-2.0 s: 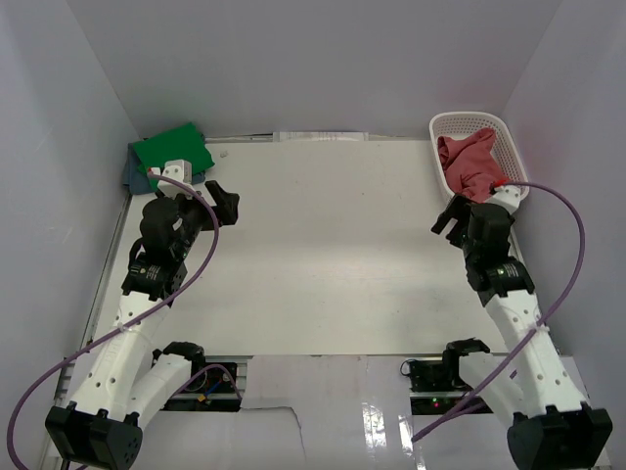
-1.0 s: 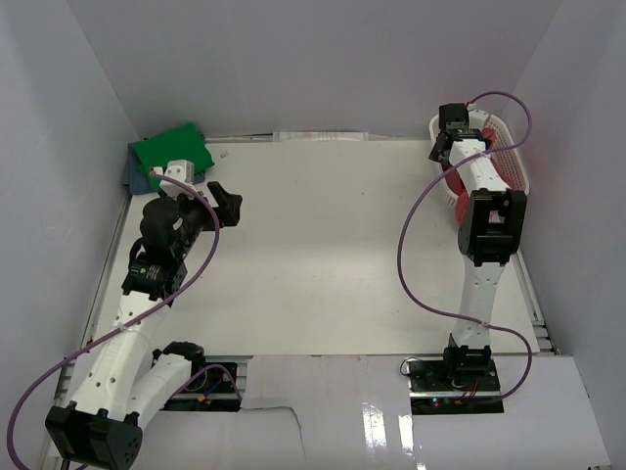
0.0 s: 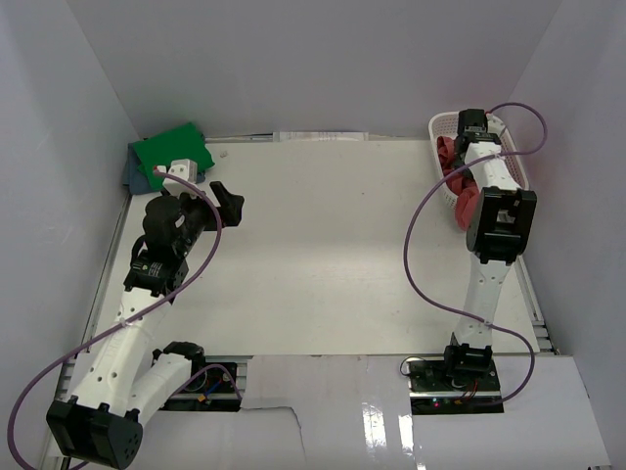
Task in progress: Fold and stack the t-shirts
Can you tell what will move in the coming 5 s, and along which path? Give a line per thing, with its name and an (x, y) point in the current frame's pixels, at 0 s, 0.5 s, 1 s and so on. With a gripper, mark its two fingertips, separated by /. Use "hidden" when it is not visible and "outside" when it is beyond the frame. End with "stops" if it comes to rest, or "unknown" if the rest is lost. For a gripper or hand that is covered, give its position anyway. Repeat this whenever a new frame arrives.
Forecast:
red t-shirt: (471, 177) (407, 191) (350, 246) (321, 323) (321, 323) (320, 320) (313, 291) (308, 258) (307, 247) stops
robot's left gripper: (211, 199)/(242, 197) (213, 199)/(243, 198) (213, 199)/(244, 198) (213, 199)/(244, 198) (211, 207)/(241, 200) (199, 210)/(229, 201) stops
robot's right gripper: (469, 176)/(469, 176) (446, 107)/(446, 107) (380, 181)/(389, 178) (356, 243)/(381, 235) (323, 350)/(341, 326) (321, 362)/(339, 340) (324, 310)/(345, 298) (314, 257)/(337, 246) (346, 284)/(373, 275) (349, 311)/(370, 310) (342, 308)/(344, 308)

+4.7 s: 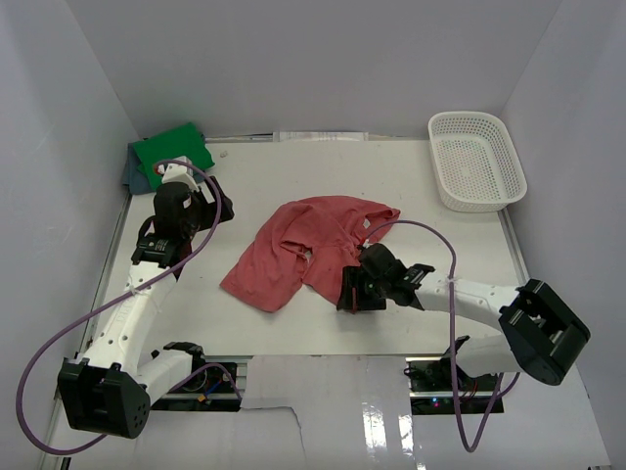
red t-shirt: (307, 247) (307, 247) (308, 243) (318, 227) (325, 223) (326, 224) (326, 224) (326, 224) (329, 220) stops
robot's left gripper: (199, 210)/(229, 201) (199, 210)/(229, 201) (204, 209)/(234, 203) (251, 209)/(278, 215) (300, 238)/(322, 257) (304, 263)/(321, 280) (302, 272)/(318, 288) (300, 276)/(300, 276) (294, 239)/(294, 239) (262, 244)/(280, 239) (255, 216)/(282, 217)
robot's right gripper: (338, 307)/(358, 308) (346, 309)/(346, 309) (337, 195)/(337, 195) (365, 140)/(365, 140) (391, 135)/(391, 135) (389, 140)/(389, 140) (388, 141)/(388, 141) stops

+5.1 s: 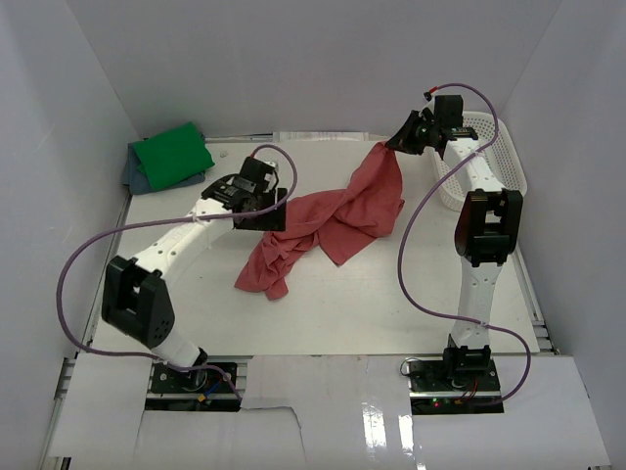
red t-shirt: (330, 218) (330, 218) (330, 219) (330, 219) (329, 218) (327, 212) (326, 206) (359, 212) (398, 231) (361, 277) (355, 319)
robot's left gripper: (257, 227)/(282, 228) (261, 249)/(278, 250) (264, 255)/(283, 256) (273, 257)/(280, 258) (277, 255)/(277, 255) (271, 223)/(271, 223) (216, 175)/(216, 175) (199, 171)/(199, 171) (139, 124)/(139, 124) (101, 153)/(101, 153) (85, 173)/(85, 173)
robot's right gripper: (387, 145)/(387, 145) (388, 146)/(388, 146) (387, 148)/(387, 148) (387, 148)/(387, 148) (387, 149)/(387, 149) (390, 140)/(390, 140) (408, 138)/(408, 138) (479, 122)/(479, 122) (613, 139)/(613, 139) outside outside

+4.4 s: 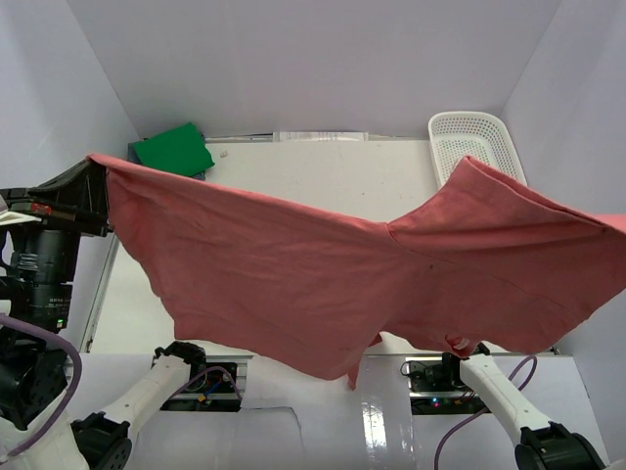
red t-shirt: (362, 269) (356, 312) (351, 355) (338, 400) (340, 339) (320, 297) (328, 293) (324, 282) (321, 270) (319, 262) (319, 260)
robot's left gripper: (100, 151)/(100, 151) (92, 171)/(92, 171) (50, 183)/(50, 183) outside (157, 182)/(157, 182) (212, 190)/(212, 190) (230, 189)/(230, 189) (217, 180)/(217, 180) (225, 175)/(225, 175) (225, 168)/(225, 168) (226, 169)/(226, 169)
robot's right gripper: outside outside outside outside (527, 153)/(527, 153) (417, 179)/(417, 179) (400, 169)/(400, 169) (397, 150)/(397, 150) stops

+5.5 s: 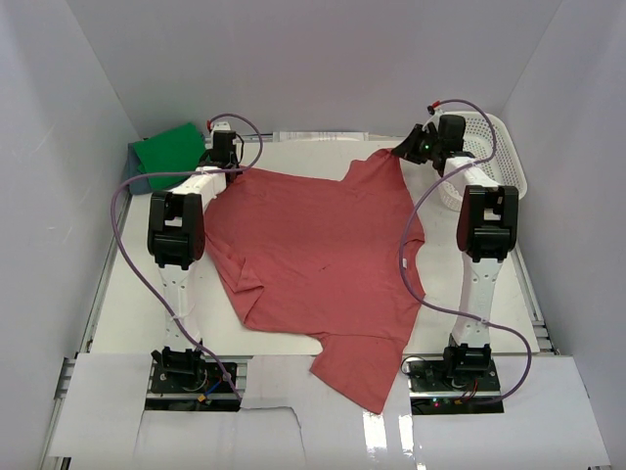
robot's left gripper: (226, 170)/(226, 170) (225, 173)/(225, 173) (213, 158)/(239, 156) (208, 150)/(227, 143) (231, 173)/(239, 168) (231, 173)/(238, 168) (223, 168)/(228, 165) (226, 163)/(226, 163) (227, 163)/(227, 163) (227, 160)/(227, 160) (226, 156)/(226, 156)

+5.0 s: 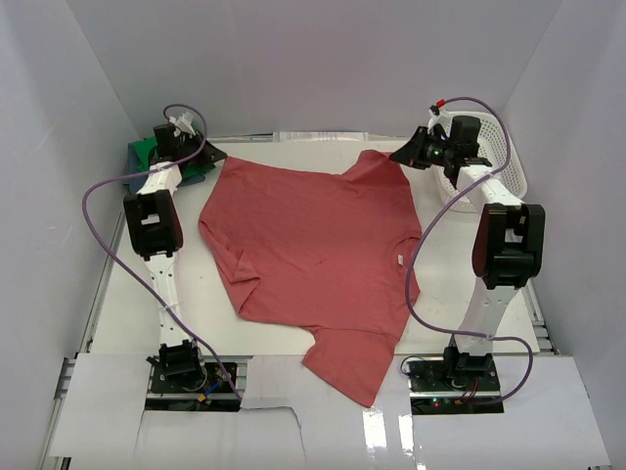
red t-shirt: (314, 255) (314, 256) (314, 256) (314, 259) (314, 264) (315, 268) (315, 271) stops
robot's left gripper: (225, 155)/(225, 155) (223, 151)/(223, 151) (222, 156)/(222, 156) (212, 166)/(212, 166) (209, 164)/(209, 164) (209, 170)/(209, 170) (205, 166)/(205, 166) (208, 170)/(208, 170) (212, 182)/(215, 178) (219, 180)/(224, 176) (215, 186)/(223, 182)
robot's right gripper: (391, 157)/(391, 157) (393, 161)/(393, 161) (393, 169)/(393, 169) (396, 182)/(396, 182) (394, 197)/(394, 197) (394, 204)/(394, 204) (395, 207)/(395, 207) (396, 217)/(396, 217) (394, 229)/(394, 229) stops

